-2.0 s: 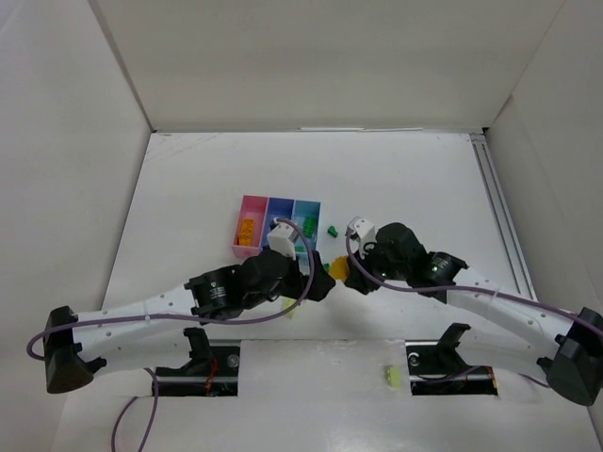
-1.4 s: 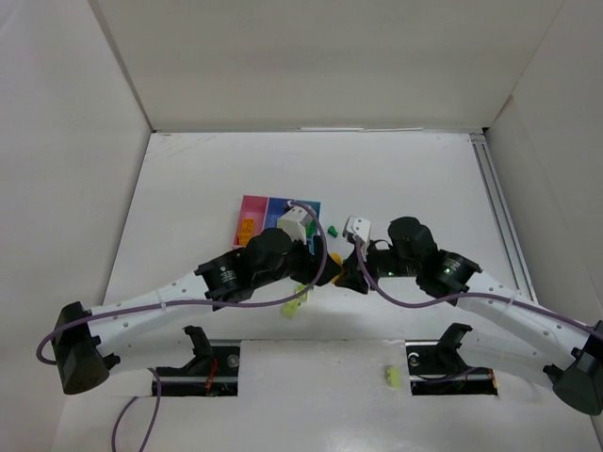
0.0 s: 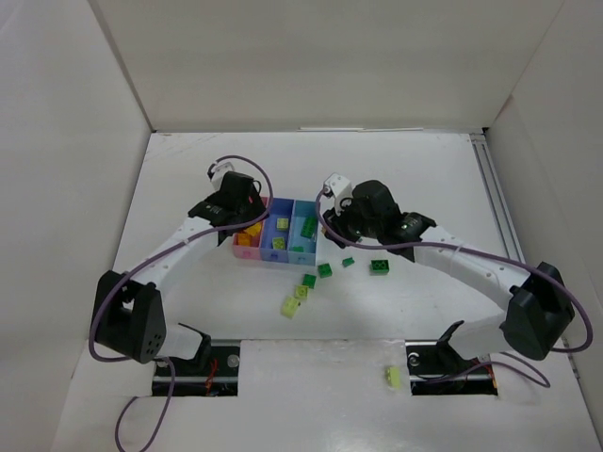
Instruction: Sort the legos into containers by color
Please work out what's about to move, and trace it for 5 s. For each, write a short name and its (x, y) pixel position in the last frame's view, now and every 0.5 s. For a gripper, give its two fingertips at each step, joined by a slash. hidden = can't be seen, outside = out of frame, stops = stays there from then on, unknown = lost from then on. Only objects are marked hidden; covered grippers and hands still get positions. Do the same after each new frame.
square orange lego: (326, 229) (284, 217) hidden hidden (253, 208) hidden hidden hidden hidden (253, 208) (253, 208)
lime lego brick: (392, 377) (392, 377) (392, 377) (392, 377) (392, 377) (392, 377) (392, 377) (392, 377) (382, 366) (348, 328) hidden
robot's left gripper: (239, 223)/(261, 214) (215, 220)/(244, 199) (189, 241)/(215, 214) (191, 241)/(220, 217) (232, 238)/(263, 227) (263, 249)/(297, 244) (259, 251)/(293, 246) (258, 256)/(292, 251) (255, 256)/(290, 249) (240, 242)/(273, 230) (206, 234)/(236, 214)
robot's right gripper: (325, 235)/(332, 226) (298, 219)/(304, 211) (249, 217)/(254, 208) (247, 219)/(263, 197) (355, 187)/(386, 181) (347, 287)/(376, 273) (370, 371)/(400, 356) (372, 384)/(400, 374) (385, 379)/(394, 376) (327, 306)/(335, 301) (278, 212)/(285, 207)

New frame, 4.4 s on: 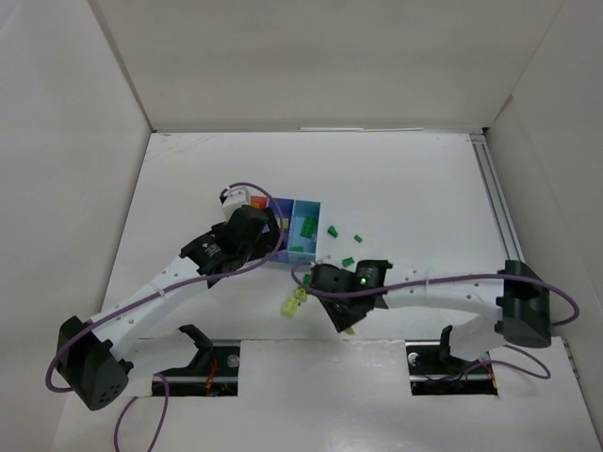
lime lego brick: (348, 328) hidden (281, 214) (277, 219) (277, 219) (277, 219) (277, 219) hidden hidden hidden (277, 219)
long lime lego: (290, 306) (290, 306) (290, 306) (290, 306) (290, 306) (290, 306) hidden hidden (278, 230) (276, 234) (272, 234)
robot's left gripper: (246, 248)/(280, 238) (205, 233)/(235, 213) (211, 236)/(241, 218) (236, 242)/(268, 232) (276, 286)/(309, 290) (285, 302)/(300, 306) (298, 280)/(308, 281) (276, 220)/(287, 218) (265, 213)/(280, 211) (255, 213)/(290, 207) (227, 230)/(262, 216)
robot's right gripper: (339, 327)/(346, 322) (286, 222)/(293, 217) (271, 207)/(283, 198) (289, 208)/(308, 195) (347, 220)/(370, 212) (353, 222)/(377, 215) (364, 224)/(387, 217) (367, 224)/(391, 217) (365, 227)/(389, 220) (363, 235)/(387, 226) (329, 287)/(347, 266)

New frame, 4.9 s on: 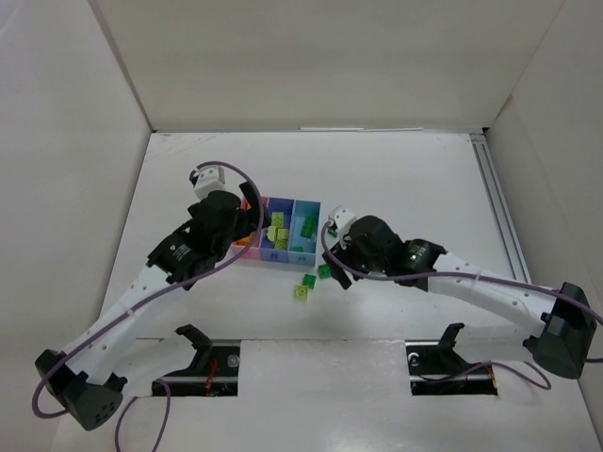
small square lime lego: (301, 292) (301, 292) hidden hidden hidden hidden hidden hidden (280, 239) stops
robot's left gripper: (231, 221)/(266, 209) (225, 240)/(259, 226) (218, 245)/(251, 229) (212, 253)/(245, 237) (208, 257)/(239, 240) (215, 253)/(247, 235) (218, 251)/(249, 231) (251, 257)/(285, 247) (286, 293)/(315, 292) (292, 281)/(320, 279) (304, 280)/(317, 279)
robot's right gripper: (332, 273)/(351, 254) (315, 309)/(330, 286) (297, 310)/(313, 289) (288, 301)/(309, 288) (295, 297)/(306, 293) (275, 248)/(286, 241) (270, 221)/(283, 211) (309, 203)/(332, 191) (374, 219)/(401, 215) (382, 224)/(409, 221) (382, 226)/(410, 222)

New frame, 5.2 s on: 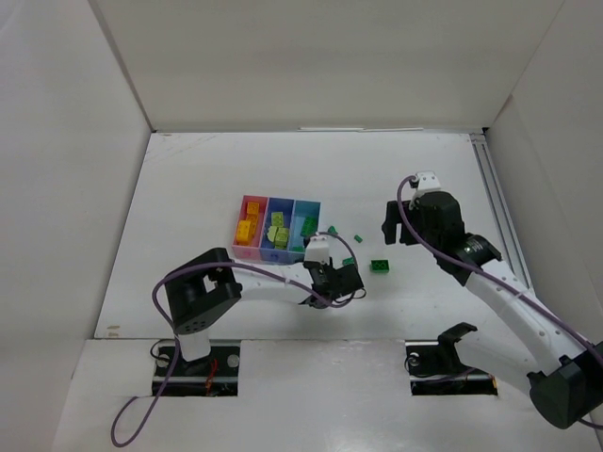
large dark green lego: (380, 266) (380, 266) (380, 266) (380, 266) (380, 266) (380, 266) hidden hidden (306, 237) hidden hidden
robot's left gripper: (307, 285)/(320, 284) (311, 250)/(325, 248) (275, 216)/(288, 212) (290, 219)/(303, 217) (290, 220)/(318, 218) (275, 214)/(310, 208) (254, 219)/(289, 211) (245, 226)/(280, 217) (249, 232)/(284, 225) (300, 261)/(329, 269) (307, 276)/(334, 283)
robot's right gripper: (383, 225)/(411, 222) (392, 226)/(419, 224) (393, 231)/(419, 229) (395, 238)/(423, 238) (387, 245)/(415, 243) (365, 268)/(390, 261) (368, 266)/(384, 262) (317, 218)/(333, 212) (293, 223)/(314, 212) (355, 205)/(381, 201) (369, 216)/(396, 213)

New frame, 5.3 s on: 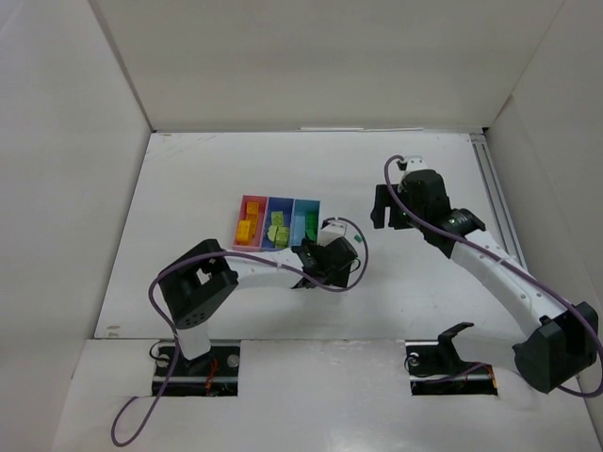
small green lego: hidden hidden (333, 231) (333, 231) (333, 231) hidden hidden hidden hidden hidden (298, 216)
robot's left gripper: (313, 269)/(339, 276) (324, 265)/(334, 267) (325, 238)/(335, 240) (301, 218)/(310, 219) (294, 215)/(317, 217) (273, 211)/(308, 209) (249, 227)/(284, 219) (245, 229)/(280, 221) (244, 230)/(279, 221) (246, 228)/(282, 221) (277, 234)/(312, 237)
robot's right gripper: (372, 214)/(399, 212) (373, 215)/(399, 213) (373, 215)/(400, 213) (371, 216)/(398, 214) (362, 228)/(387, 219) (333, 239)/(351, 223) (329, 239)/(342, 226) (330, 233)/(335, 228) (331, 214)/(335, 210) (304, 218)/(313, 210) (332, 206)/(346, 198)

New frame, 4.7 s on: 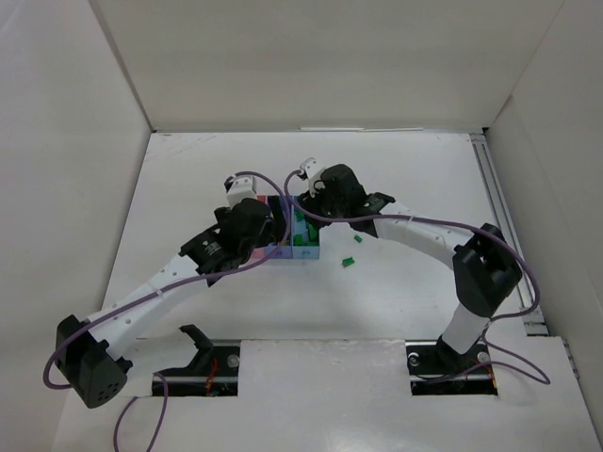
small green lego: (348, 262) hidden hidden hidden hidden hidden hidden (305, 238) stops
robot's left gripper: (248, 229)/(284, 223) (320, 248)/(352, 263) (350, 255)/(371, 273) (347, 256)/(364, 270) (352, 265)/(357, 269) (352, 251)/(356, 253) (318, 207)/(323, 208) (304, 219)/(313, 220) (284, 207)/(319, 210) (258, 216)/(294, 216) (253, 220)/(289, 218)
robot's right gripper: (305, 218)/(316, 208) (374, 208)/(391, 205) (403, 213)/(421, 213) (408, 215)/(425, 215) (407, 216)/(425, 215) (407, 216)/(424, 216) (404, 218)/(422, 218) (400, 219)/(417, 218) (350, 230)/(364, 222) (354, 238)/(365, 233) (357, 235)/(360, 234)

